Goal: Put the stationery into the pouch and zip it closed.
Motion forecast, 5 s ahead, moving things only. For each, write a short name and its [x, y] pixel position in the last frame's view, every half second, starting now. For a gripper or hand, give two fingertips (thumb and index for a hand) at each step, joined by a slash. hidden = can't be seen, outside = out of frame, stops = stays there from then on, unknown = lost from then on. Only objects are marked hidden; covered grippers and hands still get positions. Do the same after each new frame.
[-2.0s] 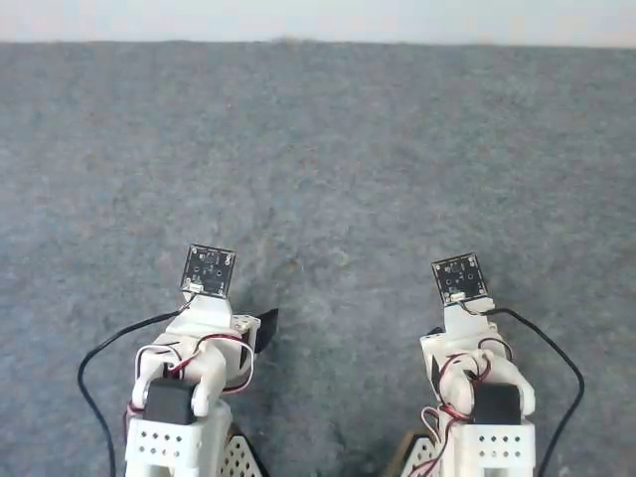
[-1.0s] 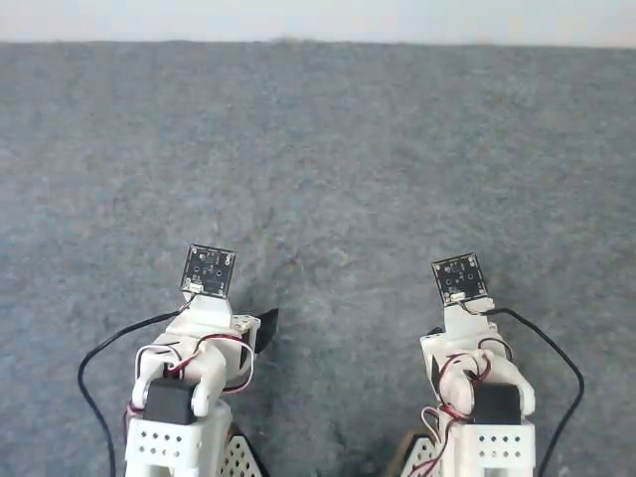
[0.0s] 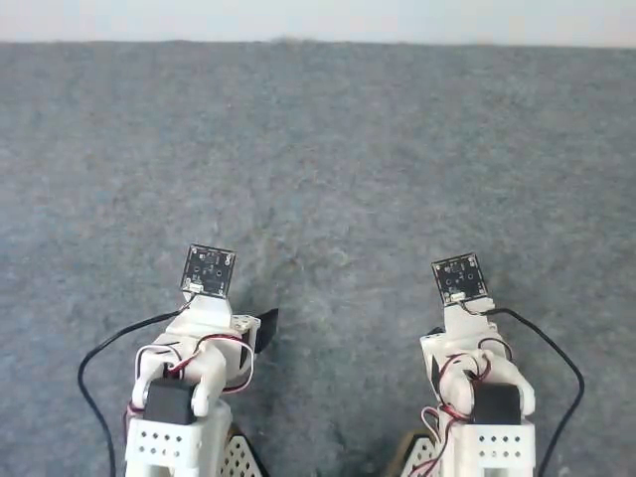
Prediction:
green and black marker: hidden hidden hidden hidden hidden hidden hidden hidden hidden [344, 262] [416, 232]
pink eraser: hidden hidden hidden hidden hidden hidden hidden hidden hidden [334, 284] [408, 256]
cream white pen: hidden hidden hidden hidden hidden hidden hidden hidden hidden [319, 300] [450, 266]
light blue pen: hidden hidden hidden hidden hidden hidden hidden hidden hidden [350, 339] [396, 303]
human hand: outside outside outside outside outside outside outside outside outside [339, 290]/[297, 259] [346, 286]/[343, 253]

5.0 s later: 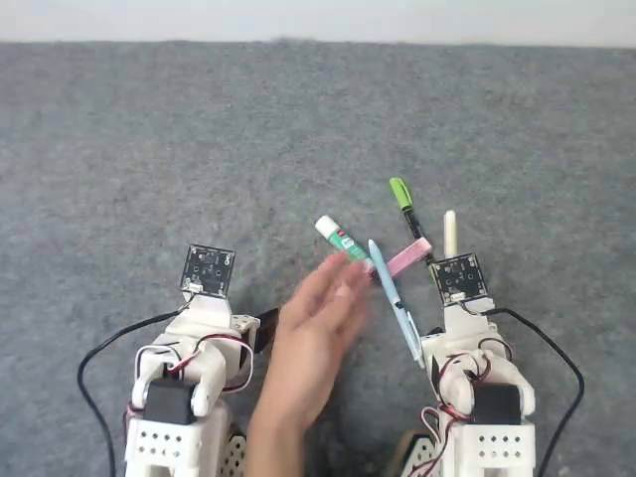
human hand: [346, 286]/[343, 253] [228, 233]/[280, 214] outside outside outside outside outside outside outside outside outside

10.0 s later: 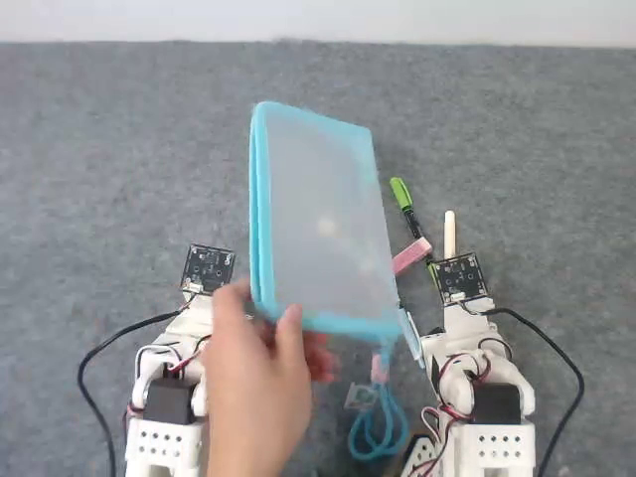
clear pouch with blue zipper: [320, 223] [297, 218] [288, 217] stops
human hand: [294, 307]/[252, 285] [147, 362]/[105, 300] outside outside outside outside outside outside outside outside outside

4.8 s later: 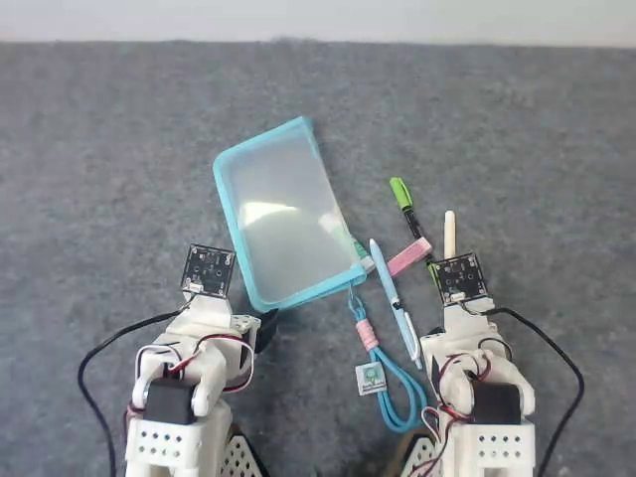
left gripper: [217, 306]/[277, 309] [217, 306]/[277, 309] [217, 306]/[277, 309] [217, 306]/[277, 309] [217, 306]/[277, 309] [217, 306]/[277, 309] [217, 306]/[277, 309] [217, 306]/[277, 309] [217, 306]/[277, 309] [205, 304]/[265, 305] [183, 302]/[241, 298]
right gripper: [443, 322]/[455, 318] [443, 322]/[455, 318] [443, 322]/[455, 318] [443, 322]/[455, 318] [443, 322]/[455, 318] [443, 322]/[455, 318] [443, 322]/[455, 318] [443, 322]/[455, 318] [443, 322]/[455, 318] [431, 311]/[445, 307] [390, 302]/[402, 296]

